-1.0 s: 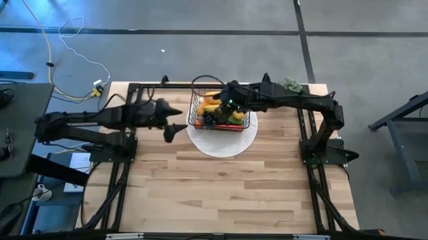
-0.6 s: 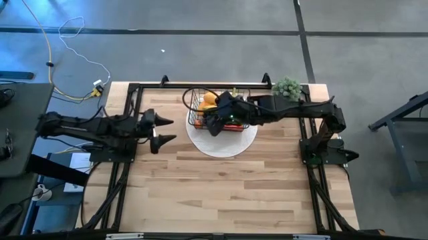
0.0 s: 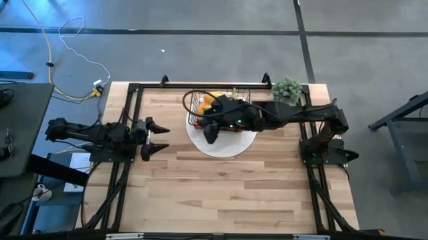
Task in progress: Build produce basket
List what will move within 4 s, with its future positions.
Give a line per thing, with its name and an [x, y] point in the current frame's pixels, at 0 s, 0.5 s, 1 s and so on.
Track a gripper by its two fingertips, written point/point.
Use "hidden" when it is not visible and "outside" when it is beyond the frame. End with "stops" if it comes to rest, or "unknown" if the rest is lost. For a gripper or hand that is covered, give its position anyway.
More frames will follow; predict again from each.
robot's right gripper: [198, 120]/[205, 111] [240, 107]/[248, 96] [269, 114]/[274, 104] [273, 127]/[276, 118] [274, 131]/[276, 122] [270, 136]/[271, 127] stops

